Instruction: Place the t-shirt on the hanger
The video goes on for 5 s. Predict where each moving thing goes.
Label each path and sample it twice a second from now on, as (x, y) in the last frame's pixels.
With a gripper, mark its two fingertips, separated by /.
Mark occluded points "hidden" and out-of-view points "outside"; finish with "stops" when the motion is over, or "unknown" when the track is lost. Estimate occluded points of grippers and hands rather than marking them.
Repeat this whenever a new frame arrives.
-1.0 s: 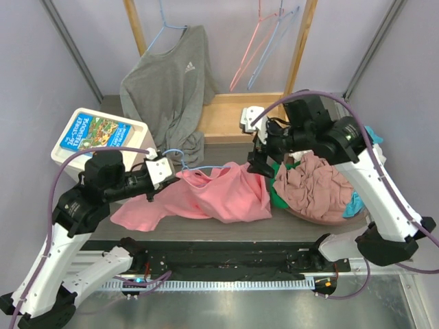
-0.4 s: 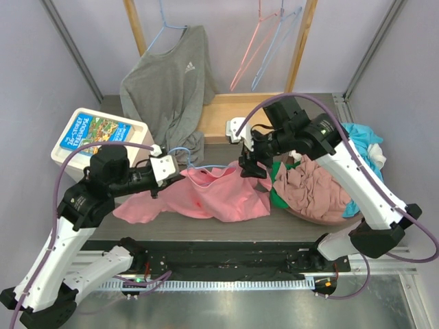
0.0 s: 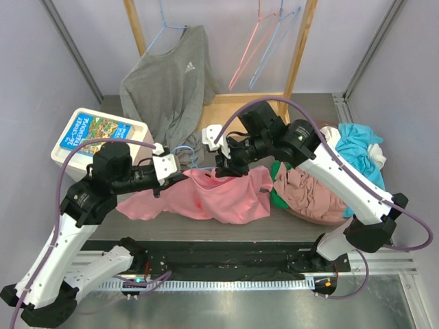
pink t-shirt: (204, 195) (210, 193) (219, 190) (215, 189) (205, 191) (196, 193) (199, 193) (199, 191) (207, 194) (212, 191) (223, 162)
light blue wire hanger: (198, 171) (204, 166) (213, 159) (208, 157) (198, 161) (191, 167) (192, 166) (192, 165) (199, 167) (207, 159) (221, 109)
robot's left gripper: (189, 175)/(189, 175) (182, 176)/(184, 180) (163, 180)/(167, 189) (176, 147)/(186, 169) (194, 164)/(194, 164) (184, 171)/(184, 171) (183, 170)/(183, 170) (185, 168)/(185, 169) (196, 169)/(196, 169) (199, 170)/(200, 177) (155, 134)/(177, 159)
robot's right gripper: (216, 175)/(216, 171) (219, 165)/(219, 165) (236, 159)/(236, 159) (222, 159)/(222, 159) (211, 168)/(212, 156) (262, 166)/(267, 142) (267, 157)/(267, 157) (275, 166)/(280, 141) (241, 179)/(239, 161) (240, 195)/(240, 194) (253, 161)/(253, 161)

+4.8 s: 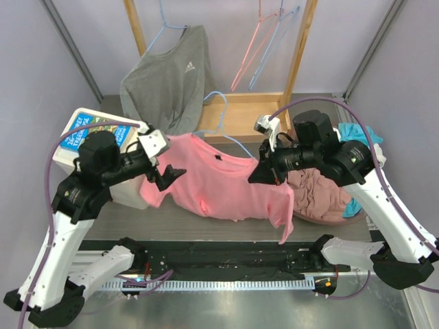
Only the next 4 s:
pink t-shirt: (219, 183) (229, 124) (221, 104) (218, 97) (218, 98) (217, 98) (218, 99) stops
light blue wire hanger: (217, 139) (230, 54) (229, 35) (223, 29) (218, 34) (217, 37) (219, 39) stops
robot's left gripper: (171, 142)/(187, 170) (147, 132)/(172, 154) (148, 137)/(173, 158) (147, 143)/(172, 164) (146, 147)/(171, 167) (147, 147)/(171, 168) (147, 148)/(171, 169) (145, 151)/(169, 168) (123, 163)/(151, 169)
robot's right gripper: (249, 178)/(249, 178) (235, 107)/(236, 107) (221, 66)/(221, 66) (214, 60)/(215, 60) (215, 69)/(216, 69) (208, 80)/(225, 75) (209, 66)/(231, 59) (225, 67)/(254, 53) (282, 129)/(311, 115)

